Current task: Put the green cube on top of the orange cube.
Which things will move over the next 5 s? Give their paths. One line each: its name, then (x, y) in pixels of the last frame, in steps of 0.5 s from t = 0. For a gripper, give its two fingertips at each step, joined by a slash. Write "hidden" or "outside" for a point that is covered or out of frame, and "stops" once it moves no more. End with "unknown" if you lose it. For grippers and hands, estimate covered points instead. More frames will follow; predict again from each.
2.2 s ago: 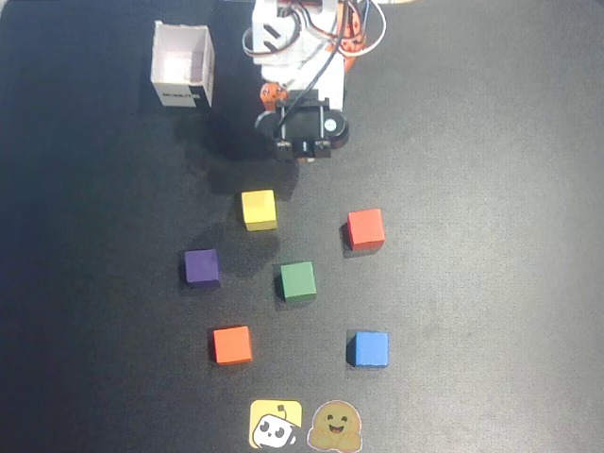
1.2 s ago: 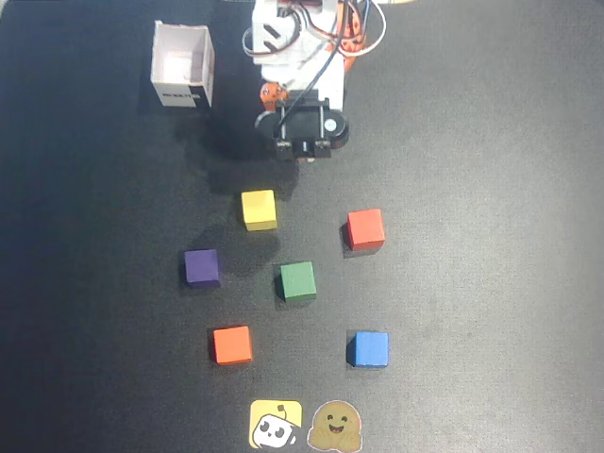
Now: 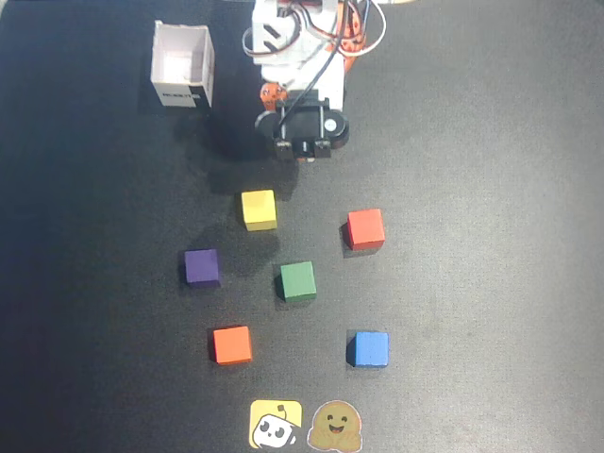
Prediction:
gripper: (305, 155)/(304, 155) (305, 155)/(304, 155) (305, 155)/(304, 155) (312, 163)/(297, 163) (343, 186)/(305, 189) (385, 217)/(349, 225) (388, 235)/(350, 242) (333, 257)/(295, 253) (328, 266)/(290, 266) (327, 260)/(290, 264) (322, 268)/(288, 270)

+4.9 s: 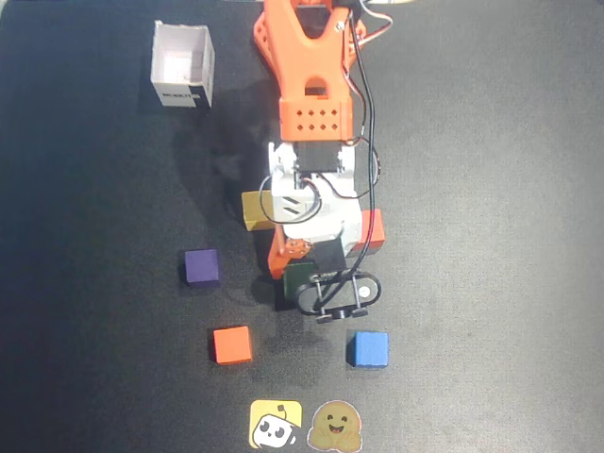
green cube: (298, 281) (298, 281) (298, 281) (302, 281) (301, 273) (286, 267) (255, 282) (224, 298) (219, 324) (225, 332) (223, 335)
gripper: (326, 266)/(291, 269) (316, 285)/(282, 286) (316, 292)/(290, 292) (320, 285)/(297, 285) (321, 284)/(302, 284) (292, 256)/(273, 253) (251, 270)/(231, 265) (243, 301)/(223, 296) (237, 325)/(217, 321) (243, 332)/(223, 329) (242, 338)/(222, 335)

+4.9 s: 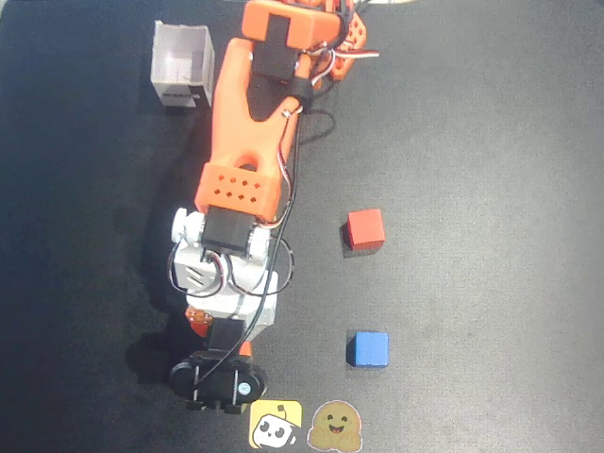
green cube: (224, 333) (221, 341) (226, 344) (229, 345) (230, 344) (229, 341) stops
gripper: (243, 336)/(222, 332) (239, 350)/(219, 345) (244, 353)/(225, 348) (248, 356)/(229, 351) (249, 354)/(228, 349) (251, 344)/(223, 337) (248, 343)/(213, 334) (250, 345)/(214, 334) (249, 347)/(212, 336) (256, 326)/(218, 315) (273, 230)/(272, 230)

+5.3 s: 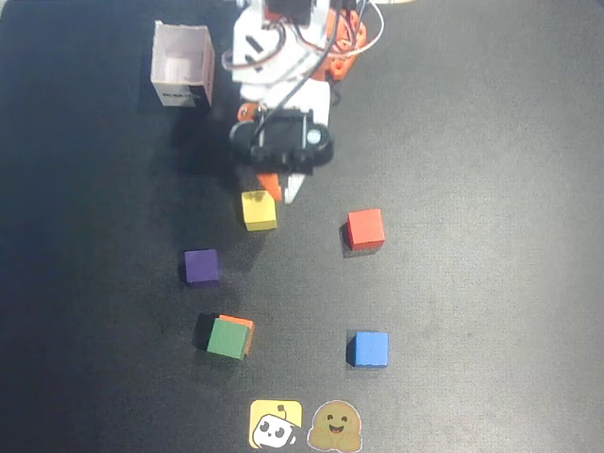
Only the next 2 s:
gripper: (284, 198)/(283, 198) (292, 180)/(291, 180) (297, 158)/(297, 158) stops

